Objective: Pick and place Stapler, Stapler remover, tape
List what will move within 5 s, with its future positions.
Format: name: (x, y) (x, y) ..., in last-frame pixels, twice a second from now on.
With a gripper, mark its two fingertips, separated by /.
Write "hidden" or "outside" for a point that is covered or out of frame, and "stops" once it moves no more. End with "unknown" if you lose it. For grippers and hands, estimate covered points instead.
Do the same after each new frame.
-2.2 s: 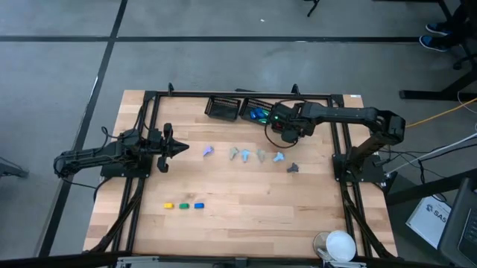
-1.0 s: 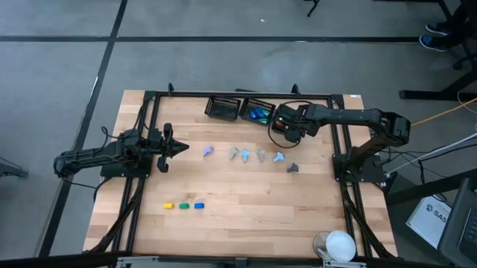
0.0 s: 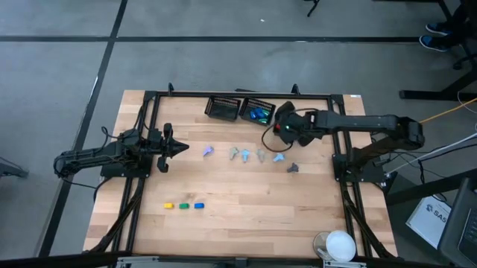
robot's right gripper: (288, 122)/(287, 120) (281, 148)/(281, 146) (284, 165)/(284, 163) (287, 162)/(288, 160) (286, 164)/(286, 162) (292, 163)/(292, 161) (298, 163)/(297, 161) stops

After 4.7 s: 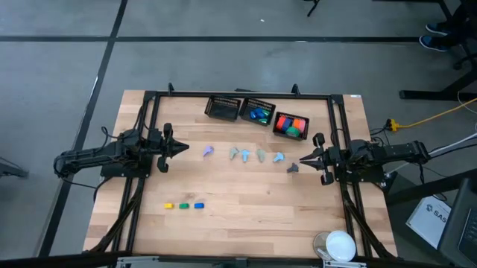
robot's left gripper: (189, 147)/(189, 147) (189, 147)/(189, 147) (189, 146)/(189, 147) (188, 153)/(188, 154) (192, 160)/(191, 165) (194, 173)/(191, 180) (184, 193)/(182, 199) (171, 202)/(170, 208) (171, 201)/(170, 207) (172, 204)/(171, 210) (171, 206)/(171, 209)

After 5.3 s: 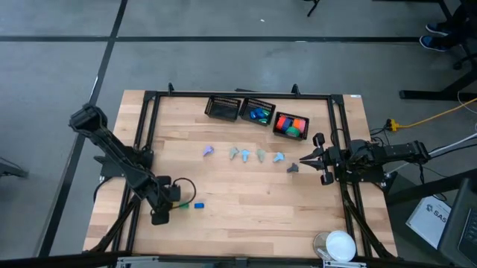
yellow mini stapler: (171, 205) (183, 191) (204, 167) (227, 144) (246, 123) (252, 114) (251, 106) hidden hidden (249, 114) (249, 114)
robot's left gripper: (172, 206)/(172, 209) (186, 192)/(186, 195) (208, 167)/(208, 170) (234, 138)/(234, 141) (250, 122)/(251, 125) (255, 111)/(256, 114) (252, 105)/(254, 109) (252, 105)/(255, 112) (249, 112)/(251, 120) (221, 144)/(221, 152) (206, 170)/(206, 177)

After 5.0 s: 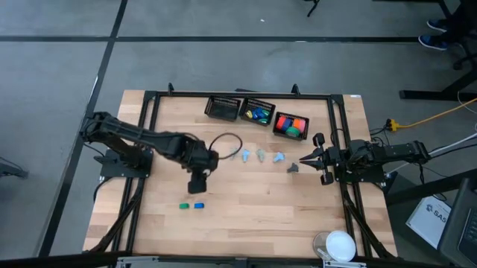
green mini stapler: (184, 205) hidden hidden hidden hidden hidden (198, 199) hidden hidden (246, 150) (254, 134)
robot's left gripper: (206, 170)/(206, 177) (200, 186)/(198, 194) (189, 197)/(187, 208) (189, 197)/(187, 209) (184, 202)/(182, 213) (184, 202)/(183, 207) (188, 198)/(188, 201) (207, 175)/(207, 179) (228, 165)/(228, 168) (250, 145)/(250, 149) (256, 130)/(257, 134)

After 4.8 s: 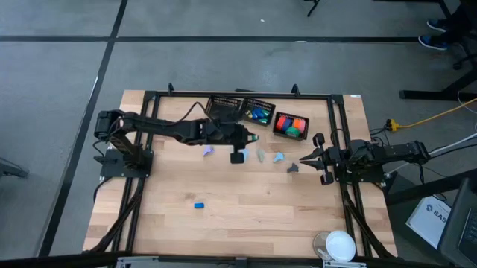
green mini stapler: (253, 138) (256, 130) (260, 123) (259, 116) (255, 110) (253, 111) (255, 118) stops
robot's left gripper: (255, 135)/(256, 139) (260, 127)/(261, 131) (264, 121)/(265, 124) (262, 115)/(263, 119) (253, 107)/(255, 110) (252, 107)/(255, 112) (252, 110)/(255, 116) (249, 134)/(251, 141) (231, 165)/(231, 172) (212, 193)/(212, 200) (202, 198)/(202, 205)

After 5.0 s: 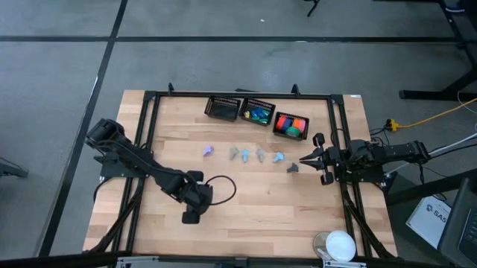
robot's left gripper: (202, 198)/(202, 205) (201, 202)/(200, 209) (200, 205)/(199, 208) (207, 196)/(207, 199) (225, 174)/(225, 177) (248, 145)/(249, 149) (258, 121)/(260, 124) (260, 108)/(262, 111) (257, 109)/(259, 112) (258, 108)/(261, 112) (271, 108)/(275, 114)

